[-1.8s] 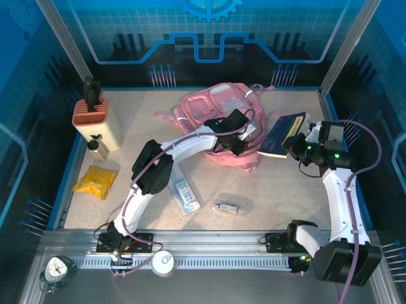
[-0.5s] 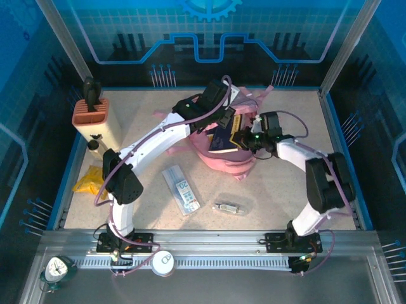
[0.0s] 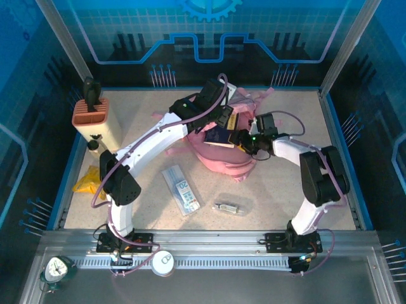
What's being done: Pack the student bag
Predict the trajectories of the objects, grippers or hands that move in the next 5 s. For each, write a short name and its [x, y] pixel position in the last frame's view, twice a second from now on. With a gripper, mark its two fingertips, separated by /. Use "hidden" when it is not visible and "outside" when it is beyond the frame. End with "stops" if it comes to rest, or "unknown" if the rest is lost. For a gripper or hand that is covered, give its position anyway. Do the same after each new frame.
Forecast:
pink backpack: [223, 131] [223, 132] [223, 132] [222, 132] [223, 131] [223, 130] [223, 129] [224, 125] [224, 122] stops
robot's left gripper: [223, 109]/[224, 110] [223, 110]/[223, 110] [224, 118]/[224, 118] [242, 137]/[244, 137] [194, 134]/[204, 130] [178, 142]/[185, 136] [185, 135]/[185, 135] [194, 146]/[194, 146] [199, 148]/[199, 148] stops
robot's right gripper: [229, 141]/[237, 146] [226, 145]/[228, 146] [234, 144]/[241, 147] [254, 139]/[266, 144] [243, 147]/[255, 151] [230, 166]/[242, 170] [227, 157]/[239, 162] [239, 128]/[255, 135] [228, 157]/[243, 157] [208, 165]/[218, 164] [210, 155]/[218, 153]

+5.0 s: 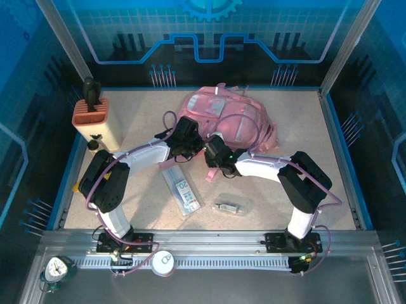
pink backpack: [226, 122] [226, 122] [226, 122] [217, 122] [214, 125] [214, 127] [213, 126] [211, 126] [213, 126] [217, 126] [217, 126]
robot's left gripper: [202, 147]/[202, 147] [201, 145]/[201, 145] [202, 144]/[202, 144] [183, 139]/[184, 139] [175, 125]/[178, 122] [188, 159]/[195, 151] [200, 161]/[205, 155] [197, 151]/[197, 151] [182, 136]/[182, 136] [171, 139]/[177, 132] [197, 160]/[203, 150]
robot's right gripper: [210, 155]/[218, 153] [211, 150]/[212, 150] [218, 156]/[219, 156] [245, 159]/[246, 159] [219, 166]/[219, 166] [218, 169]/[218, 169] [217, 169]/[218, 169] [224, 164]/[225, 164] [230, 160]/[231, 160] [210, 166]/[210, 166] [210, 167]/[210, 167]

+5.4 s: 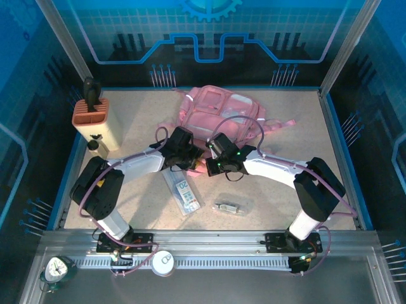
pink backpack: [218, 126] [213, 125] [208, 125] [204, 124] [201, 125] [199, 125] [197, 125] [197, 125] [200, 125] [202, 125] [204, 126]
robot's left gripper: [199, 162]/[202, 156] [188, 152]/[188, 151] [169, 142]/[170, 141] [162, 139]/[163, 138] [168, 138]/[173, 133] [197, 153]/[203, 150] [201, 158]/[205, 155] [201, 163]/[204, 162] [199, 164]/[202, 163] [197, 163]/[201, 161] [197, 150]/[204, 148]
robot's right gripper: [210, 167]/[210, 167] [221, 163]/[222, 163] [222, 162]/[222, 162] [226, 159]/[228, 159] [226, 149]/[237, 150] [224, 142]/[234, 146] [222, 137]/[231, 143] [223, 136]/[227, 138] [226, 134]/[227, 134] [230, 134]/[230, 134] [230, 129]/[230, 130]

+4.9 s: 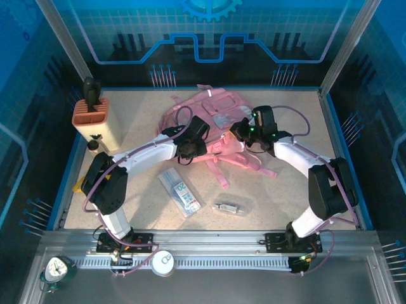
robot's left gripper: [194, 152]/[201, 150] [219, 141]/[225, 139] [219, 139]/[222, 138] [214, 138]/[218, 137] [217, 136]/[217, 136] [209, 140]/[209, 140] [199, 141]/[201, 141] [200, 143]/[201, 143] [203, 141]/[203, 141] [203, 139]/[203, 139] [202, 142]/[202, 142]
robot's right gripper: [230, 130]/[230, 130] [229, 128]/[229, 128] [229, 127]/[229, 127] [227, 127]/[227, 127] [227, 126]/[228, 126] [226, 128]/[226, 128] [221, 121]/[221, 121] [219, 127]/[224, 134] [214, 133]/[219, 143] [219, 133]/[219, 133] [232, 125]/[232, 125]

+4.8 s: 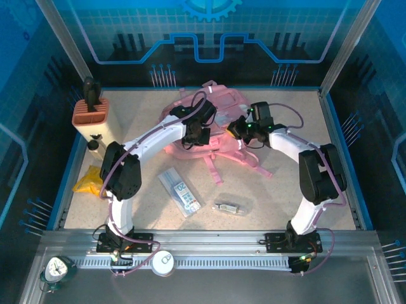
robot's left gripper: [198, 142]/[198, 142] [204, 144]/[204, 144] [203, 150]/[205, 149] [202, 145]/[202, 145] [211, 132]/[211, 132] [214, 138]/[214, 138] [214, 138]/[214, 138] [212, 140]/[212, 140] [182, 142]/[182, 142] [198, 144]/[199, 144] [197, 153]/[203, 153]
robot's right gripper: [228, 130]/[228, 130] [232, 127]/[232, 127] [231, 131]/[231, 131] [233, 129]/[233, 129] [235, 113]/[237, 115] [229, 126]/[235, 134] [218, 132]/[220, 135] [221, 134]/[222, 134] [239, 123]/[240, 124] [214, 133]/[221, 141] [214, 136]/[221, 143]

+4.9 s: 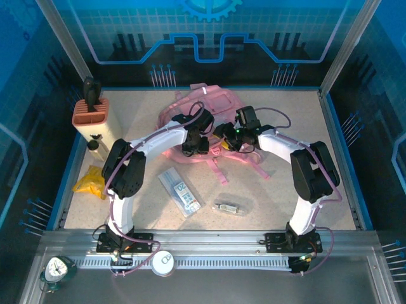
robot's left gripper: [197, 153]/[202, 153] [198, 155]/[203, 154] [200, 154]/[200, 154] [202, 148]/[202, 148] [198, 142]/[198, 142] [190, 153]/[199, 152] [193, 148]/[204, 147] [195, 145]/[206, 145] [205, 137]/[211, 137] [203, 134]/[210, 133] [202, 129]/[204, 129]
robot's right gripper: [214, 136]/[221, 143] [215, 136]/[221, 143] [212, 139]/[217, 144] [221, 133]/[221, 134] [221, 131]/[221, 131] [222, 129]/[223, 129] [222, 128]/[222, 128] [222, 124]/[222, 124] stops

